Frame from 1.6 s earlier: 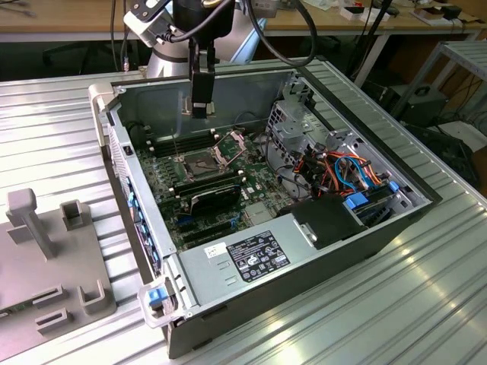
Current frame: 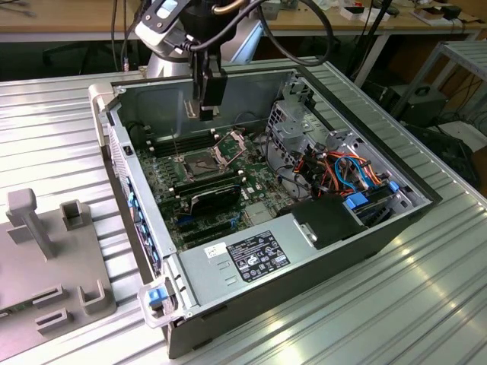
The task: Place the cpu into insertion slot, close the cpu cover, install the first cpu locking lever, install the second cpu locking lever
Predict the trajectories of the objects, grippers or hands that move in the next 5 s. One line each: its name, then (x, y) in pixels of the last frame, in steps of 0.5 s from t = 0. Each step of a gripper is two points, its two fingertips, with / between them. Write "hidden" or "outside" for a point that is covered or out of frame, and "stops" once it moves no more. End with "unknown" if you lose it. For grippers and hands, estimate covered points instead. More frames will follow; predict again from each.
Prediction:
square silver CPU: (202, 108) (202, 109) (202, 109) (203, 110) (204, 112) (204, 116) (203, 119) (201, 120) (202, 122) (204, 126) (204, 129)
gripper: (206, 124)/(201, 107) (208, 124)/(200, 107) (209, 124)/(200, 107) (210, 125)/(201, 108) (210, 128)/(201, 111) (211, 131)/(201, 114) (210, 133)/(199, 117) (207, 132)/(196, 117) (209, 136)/(199, 120) (210, 140)/(201, 124) (209, 144)/(200, 128)

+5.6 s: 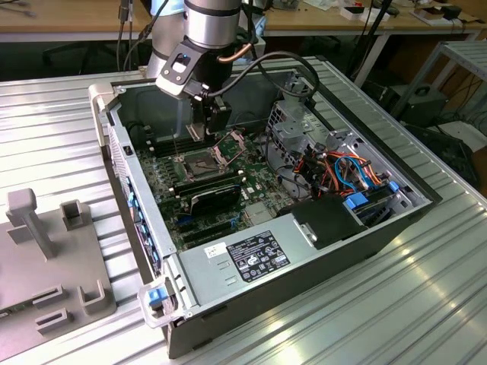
square silver CPU: (203, 131) (203, 132) (203, 134) (202, 135) (202, 137) (202, 138) (202, 140) (201, 141) (200, 143) (199, 146) (200, 151)
gripper: (209, 144)/(200, 129) (209, 144)/(200, 129) (209, 146)/(200, 130) (209, 149)/(199, 134) (208, 152)/(199, 137) (208, 152)/(199, 137) (208, 152)/(199, 137) (208, 153)/(199, 138) (205, 154)/(196, 139) (205, 157)/(196, 142) (205, 162)/(196, 147)

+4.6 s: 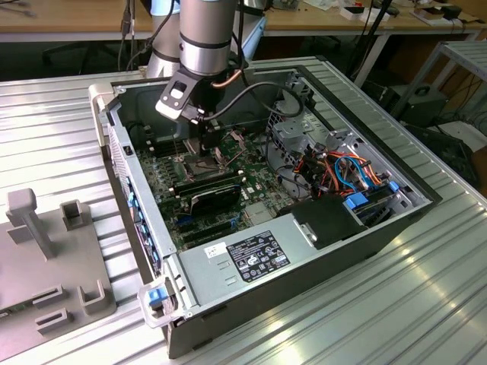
square silver CPU: (199, 147) (200, 152) (200, 156) (200, 158) (200, 160) stops
gripper: (205, 157)/(196, 143) (205, 163)/(196, 148) (205, 167)/(196, 153) (205, 169)/(197, 155) (205, 172)/(197, 157) stops

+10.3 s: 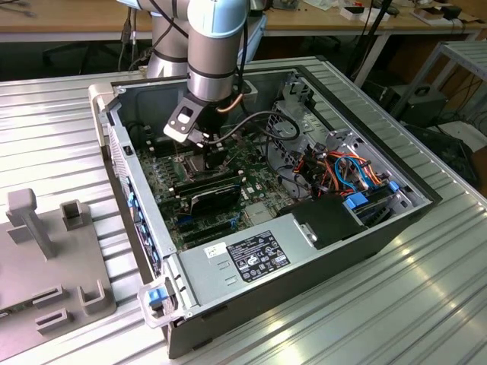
gripper: (209, 174)/(201, 159) (209, 174)/(201, 159) (210, 174)/(201, 159) (211, 174)/(201, 157) (211, 172)/(201, 155) (211, 169)/(202, 153) (207, 166)/(202, 158) (204, 160)/(204, 159) stops

